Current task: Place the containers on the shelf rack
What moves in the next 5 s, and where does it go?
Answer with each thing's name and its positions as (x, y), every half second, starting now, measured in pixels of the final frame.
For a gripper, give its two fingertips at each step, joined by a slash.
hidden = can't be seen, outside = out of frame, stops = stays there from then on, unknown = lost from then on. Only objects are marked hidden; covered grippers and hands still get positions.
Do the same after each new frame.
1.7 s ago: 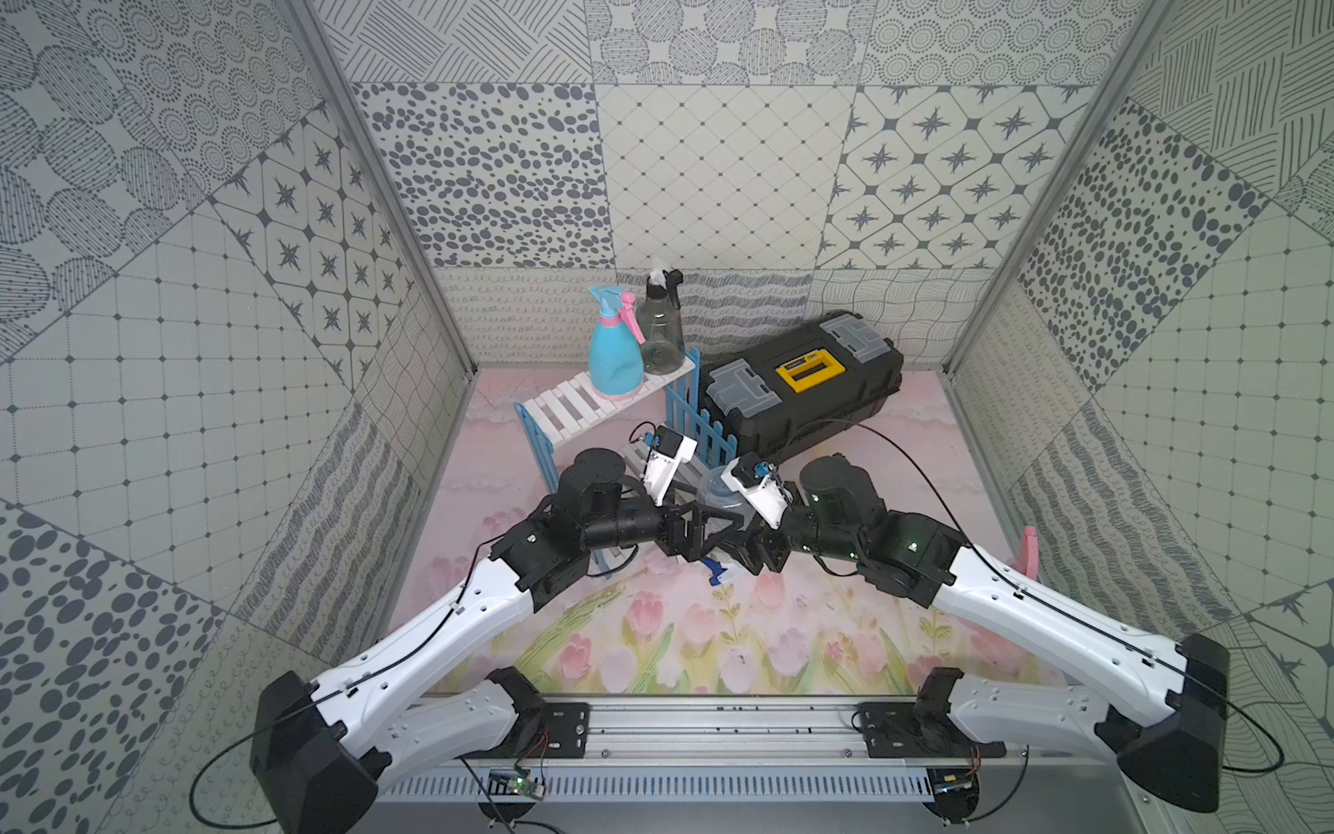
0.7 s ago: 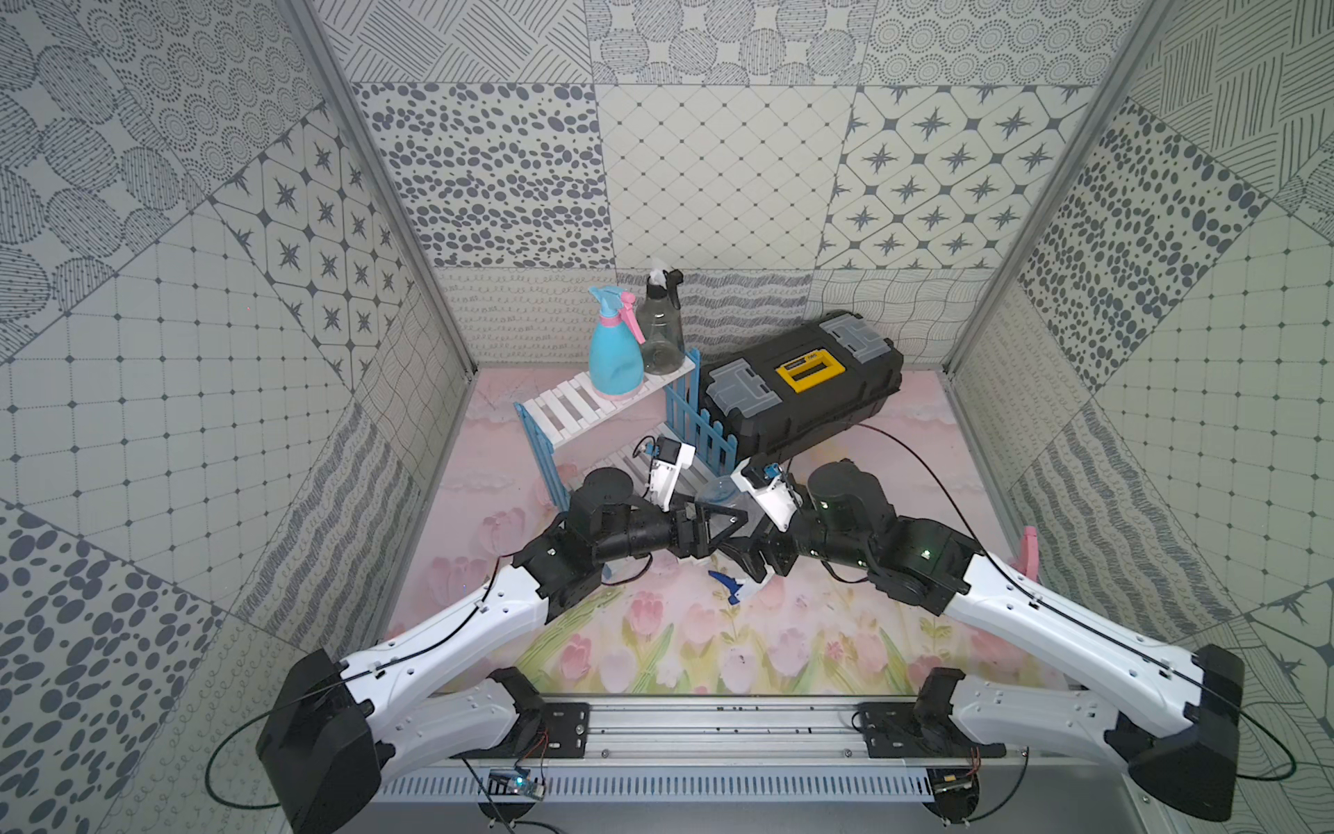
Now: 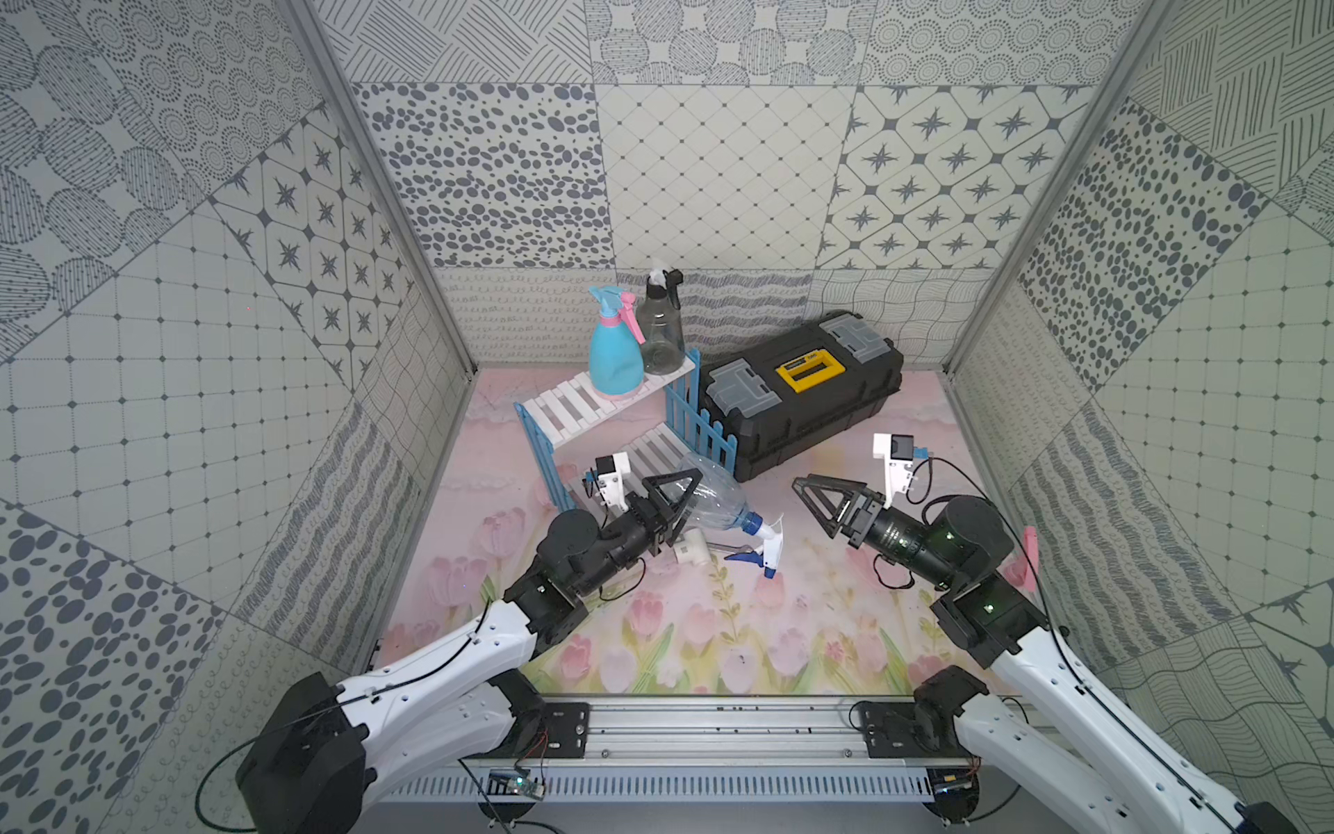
clear spray bottle with blue and white nozzle: (727, 511) (722, 488) (717, 466) (715, 448) (723, 448) (741, 448) (767, 457) (748, 485) (722, 477) (696, 457) (671, 438)
robot's left gripper: (695, 497)/(700, 474) (684, 465)/(670, 440) (681, 451)/(660, 426) (687, 452)/(665, 427) (691, 452)/(669, 427) (697, 463)/(674, 434) (643, 464)/(641, 455) (618, 495)/(661, 518) (630, 514)/(674, 556) (631, 505)/(675, 545) (622, 494)/(668, 531)
robot's right gripper: (794, 483)/(806, 480) (766, 507)/(762, 506) (767, 491)/(765, 492) (761, 479)/(761, 479) (763, 473)/(763, 472) (790, 479)/(792, 478) (819, 487)/(824, 486) (771, 489)/(780, 486) (730, 471)/(738, 466) (697, 444)/(705, 440) (680, 431)/(688, 427)

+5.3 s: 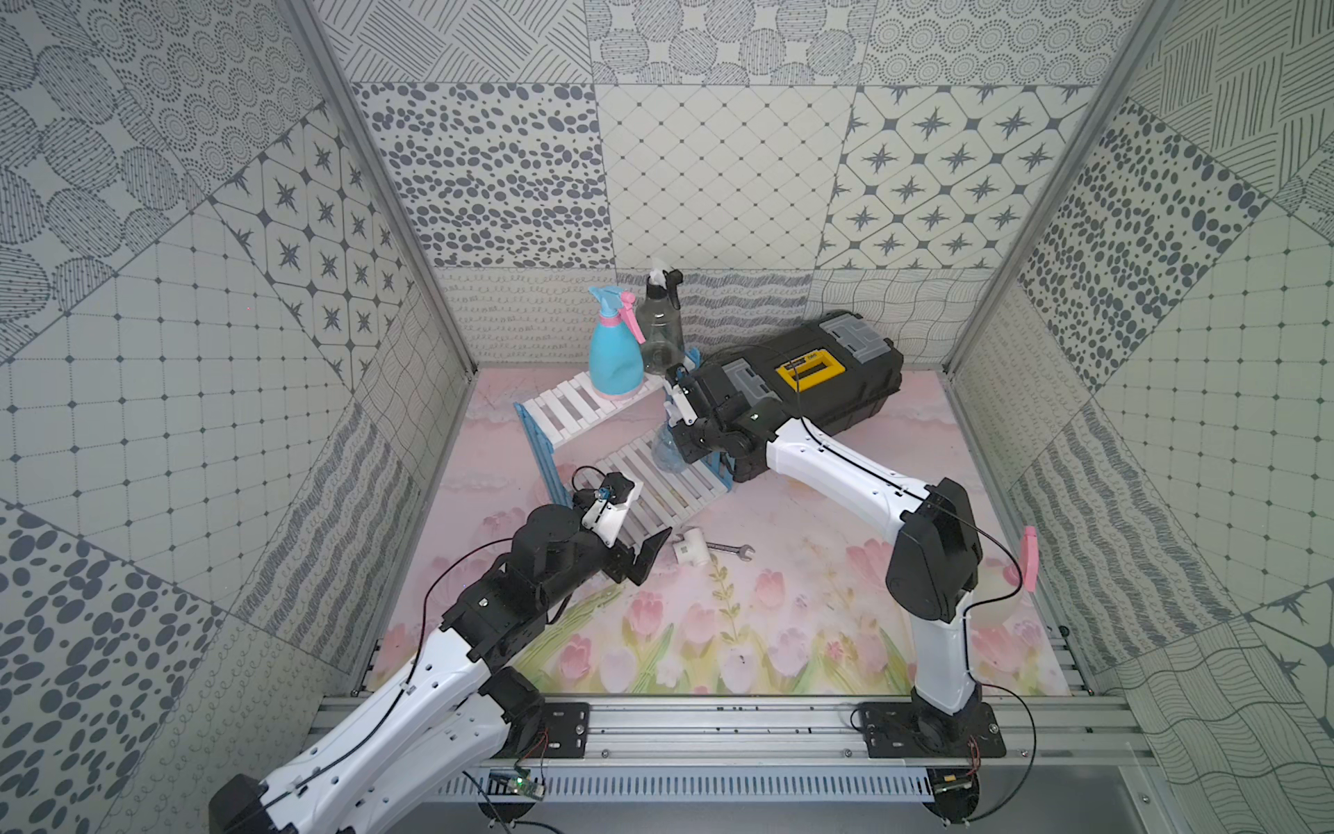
white spray bottle with pink nozzle: (994, 588) (994, 588) (994, 588) (994, 588) (994, 588) (994, 588) (990, 592) (944, 565) (865, 536) (792, 511) (773, 504)
robot's left gripper: (622, 493)/(668, 530) (622, 493)/(669, 530) (622, 493)/(669, 530) (629, 498)/(674, 537) (638, 503)/(680, 542) (645, 507)/(685, 548) (646, 509)/(685, 549) (648, 510)/(686, 550) (685, 517)/(719, 566) (762, 521)/(789, 589) (777, 486)/(806, 544)
robot's right gripper: (682, 432)/(689, 428) (678, 434)/(695, 425) (677, 442)/(714, 422) (841, 435)/(897, 437) (1001, 470)/(1060, 508) (1005, 501)/(1051, 549) (1000, 525)/(1024, 551) (1002, 534)/(1009, 542) (913, 493)/(920, 499) (827, 457)/(833, 463) (818, 455)/(824, 461)

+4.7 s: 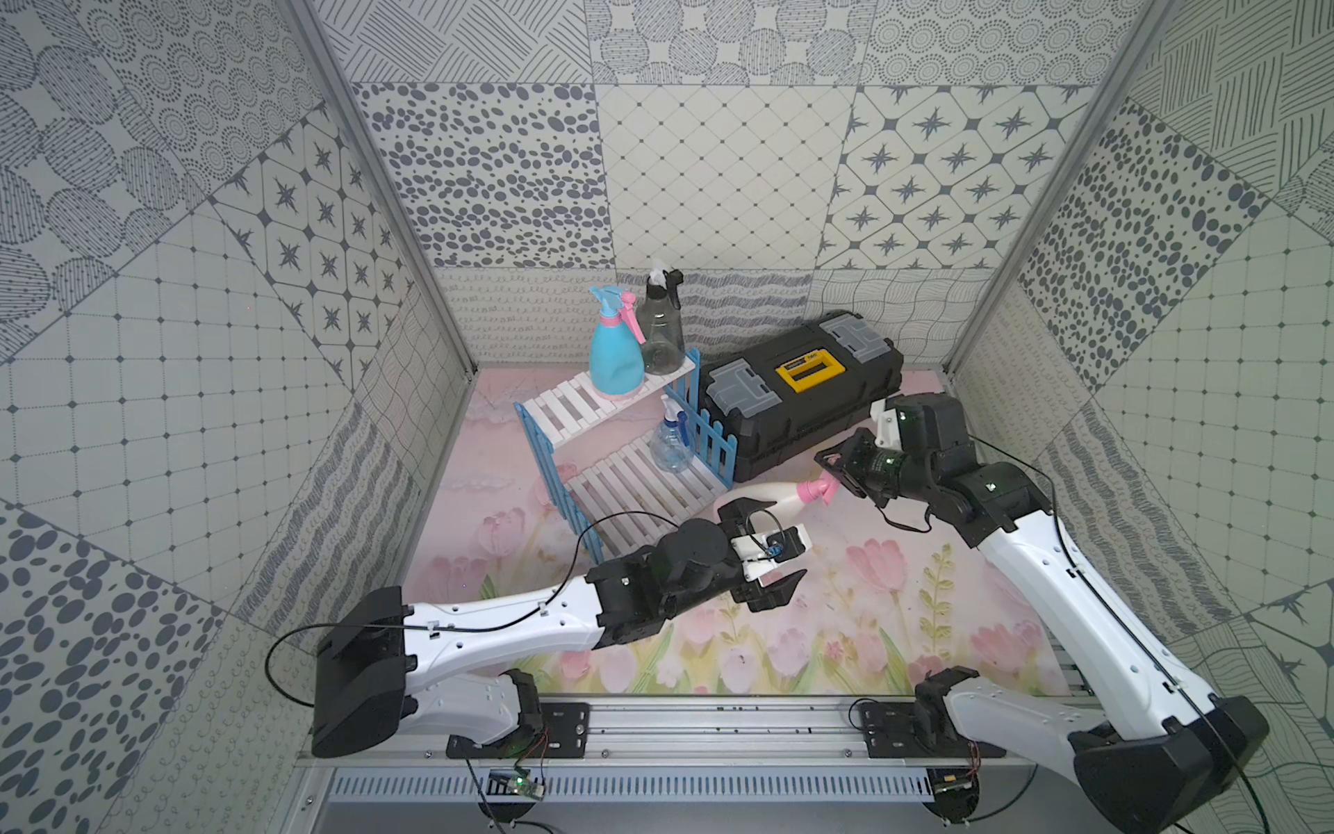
white spray bottle with pink nozzle: (773, 505) (772, 504) (771, 503) (749, 497) (721, 489) (718, 505) (722, 524) (723, 524) (722, 519) (721, 515) (695, 495)
robot's left gripper: (775, 505)/(803, 570) (768, 477)/(797, 532) (753, 479)/(774, 516) (732, 485)/(755, 520) (707, 487)/(733, 517) (714, 503)/(727, 530) (732, 527)/(732, 550) (734, 532)/(730, 554) (735, 537)/(727, 560) (706, 500)/(713, 548) (617, 465)/(658, 500)
robot's right gripper: (817, 456)/(823, 462) (818, 455)/(824, 461) (815, 454)/(821, 460) (807, 437)/(837, 467) (835, 440)/(870, 453) (831, 476)/(846, 442) (791, 463)/(789, 434) (767, 462)/(763, 445) (767, 465)/(764, 458) (778, 451)/(778, 444) (749, 445)/(757, 439)

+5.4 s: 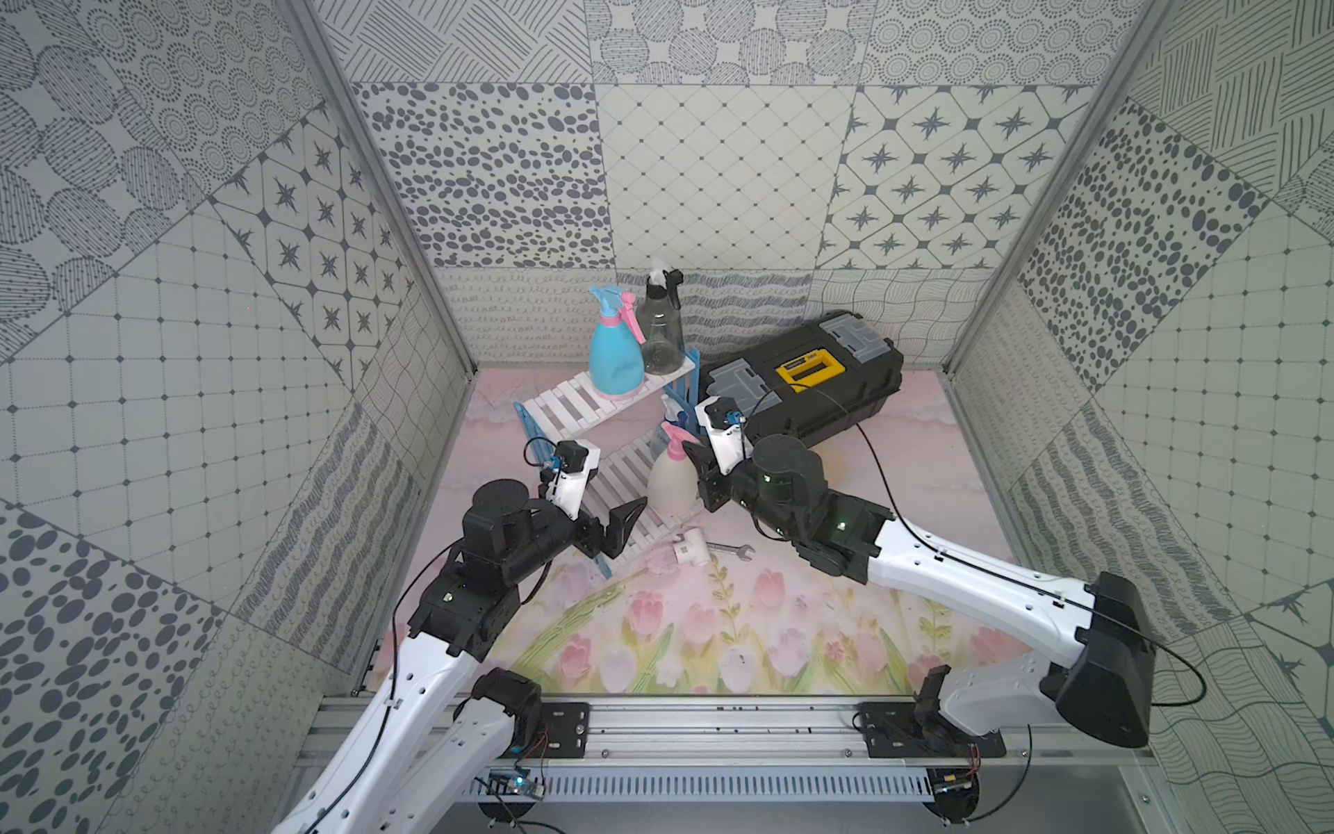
white spray bottle with pink nozzle: (673, 480) (657, 482) (641, 484) (632, 486) (632, 486) (632, 486) (632, 486) (632, 486) (632, 486) (636, 480) (642, 474)
robot's left gripper: (597, 470)/(645, 500) (588, 475)/(637, 504) (578, 477)/(629, 504) (575, 477)/(627, 504) (575, 478)/(626, 505) (577, 476)/(628, 504) (528, 477)/(586, 484) (488, 516)/(543, 496) (506, 540)/(556, 521) (530, 522)/(577, 513) (537, 494)/(584, 489)
robot's right gripper: (684, 444)/(693, 438) (651, 437)/(660, 432) (630, 449)/(638, 444) (626, 459)/(634, 454) (615, 469)/(649, 449) (647, 479)/(698, 449) (794, 451)/(854, 439) (898, 455)/(954, 471) (896, 489)/(945, 510) (881, 492)/(929, 505) (867, 475)/(915, 480)

